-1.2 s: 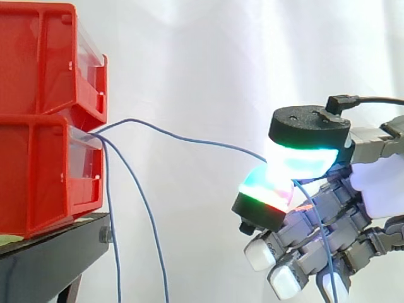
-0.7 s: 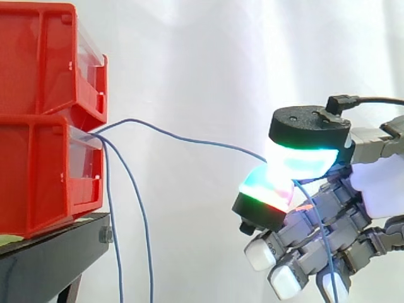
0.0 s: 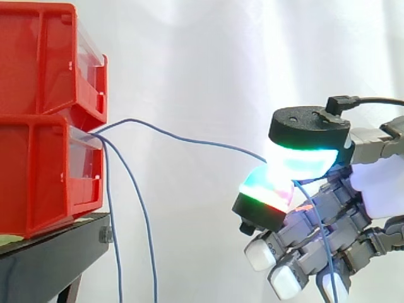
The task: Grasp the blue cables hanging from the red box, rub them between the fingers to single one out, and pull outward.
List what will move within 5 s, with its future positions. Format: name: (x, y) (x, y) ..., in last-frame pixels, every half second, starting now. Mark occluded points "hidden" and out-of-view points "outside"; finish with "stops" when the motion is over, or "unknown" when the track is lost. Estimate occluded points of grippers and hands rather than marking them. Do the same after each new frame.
robot's hand: (295, 214) (306, 211) stops

